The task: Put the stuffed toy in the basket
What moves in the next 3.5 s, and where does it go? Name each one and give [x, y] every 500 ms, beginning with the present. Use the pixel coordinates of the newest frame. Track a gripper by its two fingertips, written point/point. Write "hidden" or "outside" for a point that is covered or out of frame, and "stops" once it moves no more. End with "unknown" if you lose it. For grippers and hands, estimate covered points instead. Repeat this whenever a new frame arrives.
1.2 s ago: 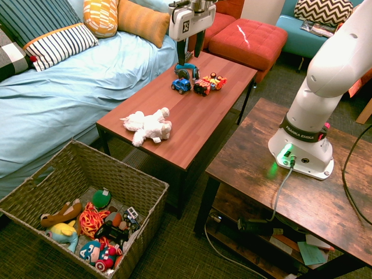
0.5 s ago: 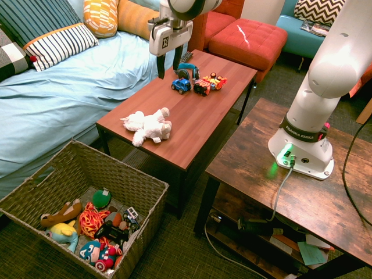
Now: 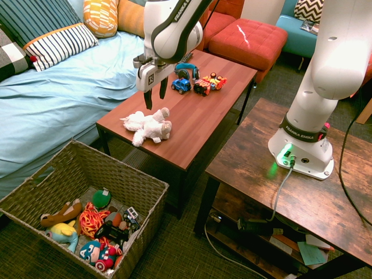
white stuffed animal: [148, 126] [148, 127] [146, 126] [140, 125] [133, 124] [126, 133] [115, 152] [105, 171]
gripper: [162, 98]/[151, 107] [156, 116]/[146, 127] [153, 121]/[143, 132] [153, 120]/[145, 129] [146, 119]/[142, 123] [115, 132]/[112, 135] [102, 168]/[100, 171] [102, 170]/[99, 174]

